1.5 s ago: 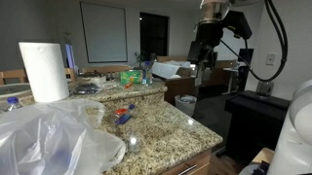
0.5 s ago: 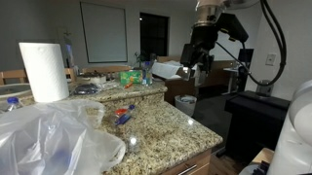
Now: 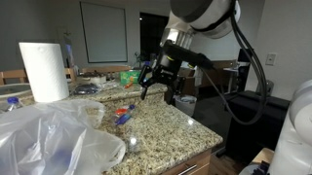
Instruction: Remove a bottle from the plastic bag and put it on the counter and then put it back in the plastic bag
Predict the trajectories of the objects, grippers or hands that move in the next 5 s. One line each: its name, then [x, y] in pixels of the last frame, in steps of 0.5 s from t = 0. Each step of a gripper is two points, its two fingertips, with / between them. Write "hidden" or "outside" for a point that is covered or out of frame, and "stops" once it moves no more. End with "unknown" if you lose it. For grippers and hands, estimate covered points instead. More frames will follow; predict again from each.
gripper: [168, 104]/[144, 99] [145, 116]/[120, 111] [135, 125]/[112, 115] [129, 142]/[113, 128] [113, 132]/[107, 115] [103, 123]/[100, 106] [104, 118]/[101, 100] [103, 120]/[101, 103] [105, 122]/[103, 105] [104, 120]/[103, 103] [100, 121]/[100, 104]

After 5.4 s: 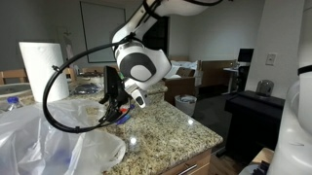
gripper: [100, 121]/[100, 104] [99, 121]/[100, 104] [98, 124]/[99, 108] [82, 124]/[82, 108] [80, 132]/[80, 117] [82, 128]/[82, 114] [78, 133]/[78, 119] [87, 135]/[85, 121] [85, 132]/[84, 119] [83, 130]/[82, 121] [82, 129]/[82, 124]

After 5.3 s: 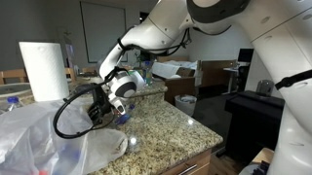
clear bottle with blue cap and label: hidden [86, 118] [107, 119] [130, 120] [153, 121] [150, 122] [147, 124] [145, 125] stops
gripper: [82, 127]/[82, 123] [98, 116]/[97, 112] [123, 97]/[120, 94] [154, 99]/[151, 96] [170, 114]/[167, 112] [172, 115]/[169, 112] [165, 116]/[164, 113] [163, 124]/[162, 120] [165, 127]/[162, 120] [169, 109]/[161, 101] [165, 78]/[152, 74]

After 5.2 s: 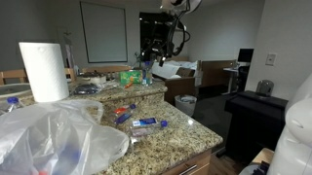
gripper: [160, 66]/[144, 62] [157, 50]/[136, 49] [161, 45]/[139, 45] [161, 45]/[139, 45] [163, 55]/[144, 55] [187, 72]/[170, 72] [196, 81]/[181, 79] [183, 82]/[172, 77] [179, 100]/[171, 94] [176, 116]/[170, 110] [172, 125]/[166, 120]

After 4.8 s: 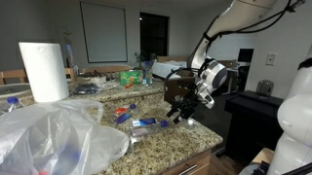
clear bottle with blue cap and label: [147, 126] [147, 126] [147, 126] [147, 126] [146, 125] [145, 121] [131, 119] [113, 120] [97, 128] [82, 138] [71, 141]
gripper: [174, 123]/[168, 117] [170, 127]/[164, 121] [168, 126]/[162, 120] [163, 128]/[159, 123] [162, 127]/[160, 125] [161, 123]/[159, 121] [148, 123]/[145, 121] [130, 119]/[127, 116] [115, 131]/[112, 128] [106, 137]/[103, 133] [95, 141]/[92, 137]

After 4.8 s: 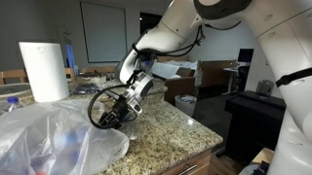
clear bottle with blue cap and label: [72, 140] [69, 142] [65, 139] [59, 134] [53, 128] [55, 130] [51, 135] [41, 140] [48, 140] [56, 139] [64, 138]
translucent plastic bag: [56, 139] [55, 139] [55, 138] [54, 137] [53, 136] [54, 138] [53, 137] [49, 135] [51, 133] [52, 131] [55, 134]
gripper: [98, 139]/[95, 135] [95, 141]/[91, 138] [97, 139]/[93, 135] [98, 138]/[94, 134] [79, 125]/[73, 121] [82, 127]/[76, 122] [79, 131]/[73, 126] [67, 131]/[60, 125] [67, 120]/[56, 108] [75, 110]/[64, 97] [108, 104]/[94, 93]

